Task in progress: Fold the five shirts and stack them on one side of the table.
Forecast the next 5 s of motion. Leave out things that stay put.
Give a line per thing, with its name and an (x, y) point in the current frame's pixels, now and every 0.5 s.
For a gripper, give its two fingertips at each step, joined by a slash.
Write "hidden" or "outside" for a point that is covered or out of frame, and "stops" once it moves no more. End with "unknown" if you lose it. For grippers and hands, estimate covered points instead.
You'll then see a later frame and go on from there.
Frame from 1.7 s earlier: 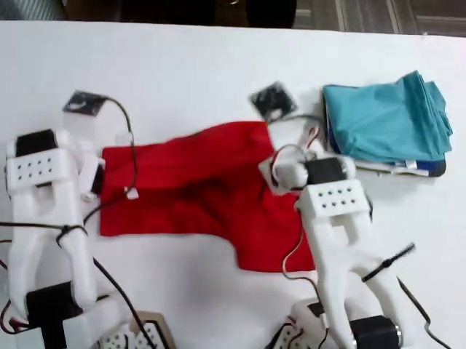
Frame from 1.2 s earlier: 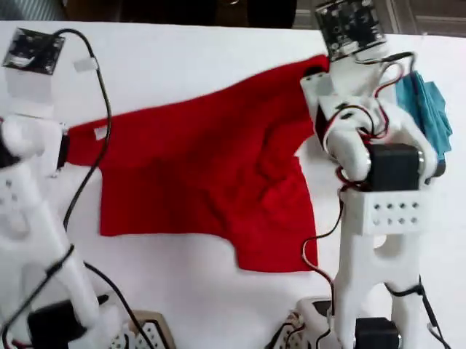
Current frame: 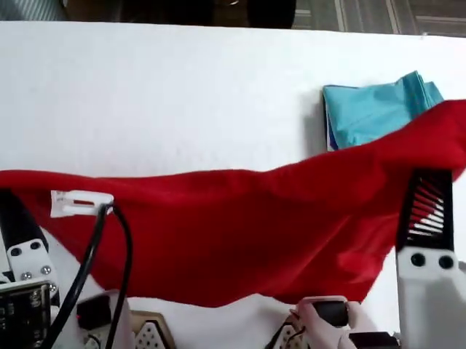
red shirt: (237, 227) (240, 244) (243, 261) (223, 218) (201, 169) (193, 162) (196, 165) (198, 168) (199, 166) (201, 163) (211, 158)
left gripper: (6, 189)/(0, 183) (8, 212)/(1, 208) (10, 235)/(1, 232) (27, 186)/(19, 182) (47, 129)/(41, 123) (70, 111)/(65, 106) (84, 115)/(80, 110) (99, 118)/(94, 114) (98, 125)/(93, 120) (93, 132)/(88, 127) (86, 142)/(80, 136)
right gripper: (435, 166)/(463, 151) (441, 218)/(464, 206) (447, 270)/(465, 260) (371, 165)/(387, 156) (287, 49)/(301, 41) (257, 52)/(266, 48) (259, 64)/(267, 60) (261, 77)/(268, 73) (278, 70)/(285, 66) (299, 58)/(307, 53) (329, 43)/(339, 38)

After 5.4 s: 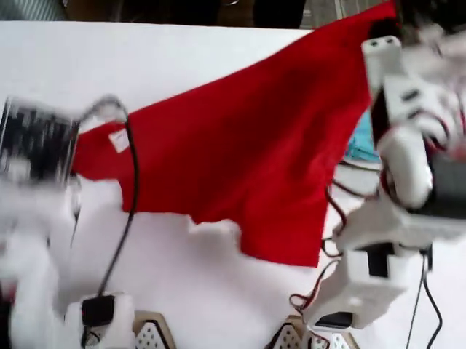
red shirt: (246, 148) (278, 163) (254, 171) (241, 193) (236, 218) (205, 172) (205, 174) (205, 176) (205, 174) (209, 181) (214, 192)
left gripper: (73, 159)/(67, 153) (58, 169)/(49, 163) (39, 170)/(27, 164) (25, 173)/(10, 166) (29, 167)/(15, 160) (69, 130)/(64, 123) (89, 127)/(83, 121) (104, 125)/(99, 122) (103, 120)/(97, 117) (101, 141)/(96, 138) (101, 170)/(96, 167)
right gripper: (383, 22)/(400, 15) (424, 87)/(453, 52) (419, 112)/(447, 73) (420, 141)/(449, 98) (405, 143)/(434, 106) (309, 48)/(320, 41) (286, 68)/(295, 63) (268, 84)/(274, 80) (271, 76)/(278, 73) (279, 83)/(285, 79) (288, 94)/(295, 90)

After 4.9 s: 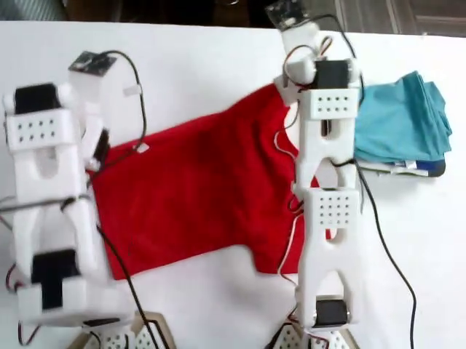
red shirt: (213, 189) (218, 202) (229, 207) (227, 207) (226, 208) (223, 208) (223, 208) (216, 202) (204, 193) stops
left gripper: (100, 164)/(95, 161) (104, 194)/(99, 191) (112, 221)/(107, 218) (117, 236)/(109, 234) (123, 251)/(111, 251) (116, 221)/(92, 214) (141, 206)/(117, 198) (115, 198)/(109, 194) (104, 172)/(91, 167) (96, 173)/(76, 173) (99, 195)/(82, 194)
right gripper: (285, 92)/(291, 88) (301, 104)/(308, 100) (320, 184)/(327, 180) (322, 216)/(329, 213) (324, 248)/(332, 245) (323, 221)/(347, 214) (287, 174)/(310, 164) (279, 156)/(286, 151) (279, 140)/(300, 135) (274, 152)/(294, 145) (268, 195)/(285, 185)

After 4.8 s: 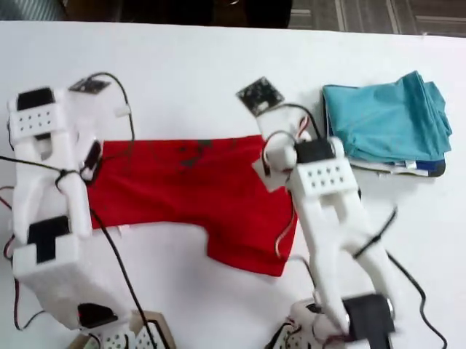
red shirt: (204, 193) (204, 193) (204, 193) (204, 193) (204, 193) (204, 193) (204, 193) (204, 193) (202, 192) (192, 183) (186, 175)
left gripper: (95, 180)/(74, 180) (104, 217)/(93, 215) (112, 236)/(106, 235) (114, 240)/(108, 238) stops
right gripper: (267, 175)/(285, 167) (270, 224)/(286, 214) (260, 263)/(275, 249) (254, 276)/(267, 259) (250, 288)/(260, 270) (247, 281)/(257, 263) (243, 272)/(253, 256) (238, 262)/(248, 248) (239, 246)/(244, 240) (244, 190)/(249, 184) (233, 151)/(239, 144)

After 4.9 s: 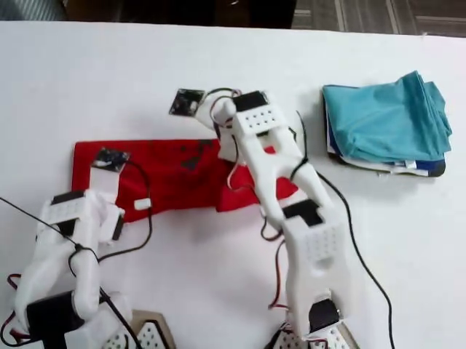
left gripper: (114, 241)/(108, 239) (114, 241)/(108, 239) (114, 241)/(108, 239) (114, 241)/(108, 239) (114, 241)/(108, 239) (113, 239)/(107, 237) (78, 220)/(68, 221) (48, 200)/(34, 204) (70, 192)/(52, 196) (83, 186)/(66, 189) (82, 184)/(73, 185)
right gripper: (231, 154)/(236, 148) (241, 136)/(254, 127) (246, 127)/(265, 115) (234, 159)/(254, 145) (251, 164)/(262, 156) (223, 156)/(231, 150) (194, 180)/(201, 175) (185, 197)/(190, 192) (243, 153)/(251, 147) (282, 126)/(291, 119) (293, 123)/(303, 116)

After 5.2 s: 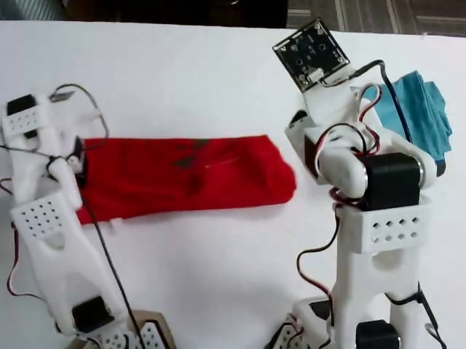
red shirt: (177, 176) (150, 180) (123, 183) (153, 178) (159, 173) stops
left gripper: (82, 183)/(76, 183) (69, 180)/(63, 180) (56, 177)/(50, 177) (159, 159)/(154, 156) (191, 150)/(185, 147) (183, 127)/(160, 121) (188, 156)/(171, 148) (149, 158)/(130, 152) (96, 165)/(78, 163) (50, 217)/(40, 219) (39, 231)/(31, 233)
right gripper: (297, 121)/(307, 115) (308, 164)/(317, 159) (319, 207)/(326, 204) (315, 249)/(323, 246) (317, 244)/(324, 241) (317, 244)/(324, 241) (317, 244)/(324, 241) (313, 217)/(321, 214) (300, 178)/(311, 174) (229, 143)/(249, 134) (179, 151)/(201, 139)

